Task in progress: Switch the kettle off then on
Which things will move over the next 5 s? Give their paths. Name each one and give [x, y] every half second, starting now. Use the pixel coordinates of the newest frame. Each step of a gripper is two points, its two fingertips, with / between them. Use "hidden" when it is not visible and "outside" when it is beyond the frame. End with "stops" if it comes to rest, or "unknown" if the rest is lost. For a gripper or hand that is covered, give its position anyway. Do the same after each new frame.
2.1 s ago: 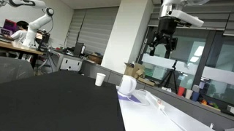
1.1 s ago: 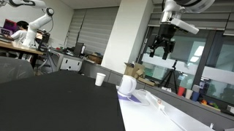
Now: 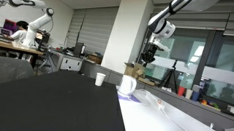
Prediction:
gripper: [144, 67]/[144, 67] [144, 66]/[144, 66] [143, 67]/[143, 67] [140, 76]/[140, 76] [136, 79]/[136, 79] [136, 79]/[136, 79] [137, 80]/[137, 80] stops

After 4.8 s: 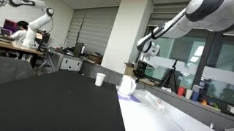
gripper: [137, 83]/[137, 83] [136, 81]/[136, 81] [136, 80]/[136, 80] [135, 81]/[135, 81] [136, 81]/[136, 81] [136, 81]/[136, 81] [136, 81]/[136, 81] [136, 75]/[136, 75] [138, 72]/[138, 72] [138, 72]/[138, 72] [140, 72]/[136, 71]

